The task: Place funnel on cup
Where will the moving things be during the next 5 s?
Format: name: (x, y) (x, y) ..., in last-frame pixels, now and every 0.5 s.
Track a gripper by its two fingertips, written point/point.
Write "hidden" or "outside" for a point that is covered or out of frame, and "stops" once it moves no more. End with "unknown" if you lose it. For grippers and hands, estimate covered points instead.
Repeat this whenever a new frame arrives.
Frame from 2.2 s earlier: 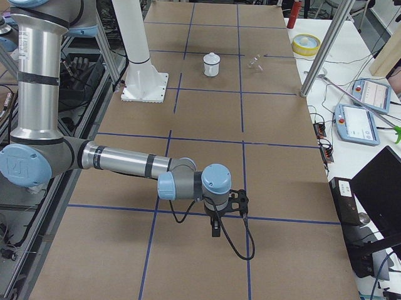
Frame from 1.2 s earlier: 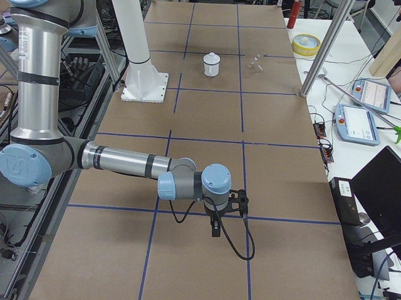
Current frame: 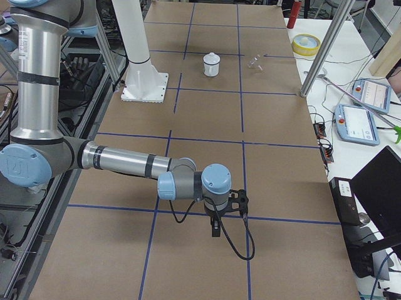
white lid with knob: (212, 58) (212, 58) (212, 58) (212, 58) (212, 58) (212, 58) (212, 58) (212, 57) (213, 53) (213, 49) (210, 45)
robot's left gripper: outside (227, 5)/(227, 8) (223, 28)/(225, 31) (220, 39)/(224, 44) (213, 48)/(218, 54) (209, 53)/(213, 59) (209, 55)/(212, 61) (209, 56)/(212, 61) (210, 57)/(212, 60) (212, 51)/(213, 54) (211, 42)/(213, 44)

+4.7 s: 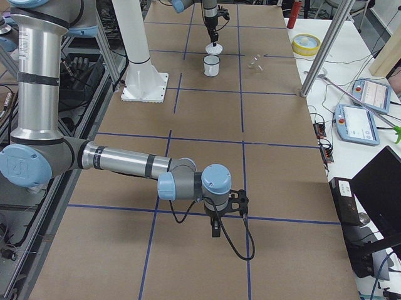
white lid with knob: (214, 48) (209, 43) (201, 49) (197, 53) stops
robot's left gripper: (212, 47)/(214, 50) (208, 42)/(210, 44) (198, 48)/(199, 50) (197, 52)/(198, 55) (197, 55)/(198, 57) (197, 53)/(199, 58) (206, 40)/(210, 45) (218, 38)/(225, 42) (238, 52)/(247, 50) (250, 56)/(259, 50) (251, 60)/(259, 54)

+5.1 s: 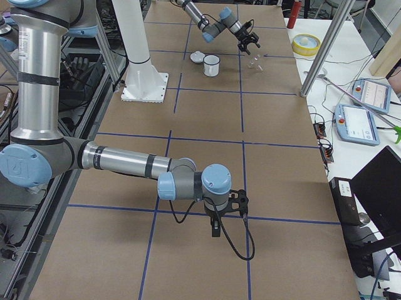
clear glass funnel: (255, 63) (255, 63) (252, 58) (249, 51) (236, 51) (222, 51) (212, 51) (212, 53) (212, 56) stops
robot's left gripper: (251, 61)/(260, 55) (255, 62)/(261, 58) (262, 56)/(262, 56) (255, 50)/(255, 50) (238, 43)/(238, 43) (227, 49)/(227, 50) (220, 57)/(220, 57) (218, 59)/(219, 59) (217, 63)/(217, 63) stops

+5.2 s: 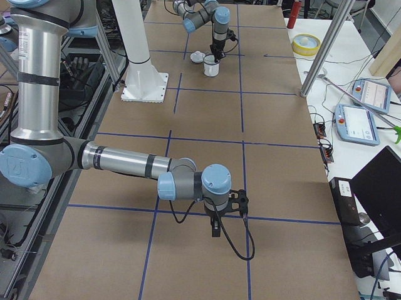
robot's left gripper: (216, 65)/(216, 66) (216, 66)/(216, 66) (214, 64)/(217, 68) (215, 56)/(222, 64) (226, 34)/(230, 41) (228, 14)/(228, 20) (221, 1)/(220, 6) outside/(218, 2) outside stops

